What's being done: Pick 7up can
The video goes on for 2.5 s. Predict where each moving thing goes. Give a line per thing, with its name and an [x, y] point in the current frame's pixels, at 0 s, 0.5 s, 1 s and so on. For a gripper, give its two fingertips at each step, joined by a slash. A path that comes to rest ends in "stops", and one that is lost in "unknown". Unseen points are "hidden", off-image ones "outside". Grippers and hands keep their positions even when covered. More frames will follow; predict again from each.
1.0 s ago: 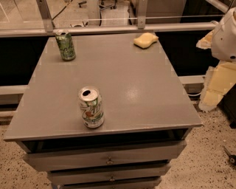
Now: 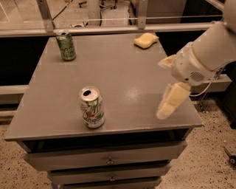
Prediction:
robot gripper: [160, 116]/[159, 64] [121, 118]/[124, 69] [104, 118]/[106, 72] [94, 121]/[95, 76] [84, 127]/[84, 84] [80, 124]/[83, 95]

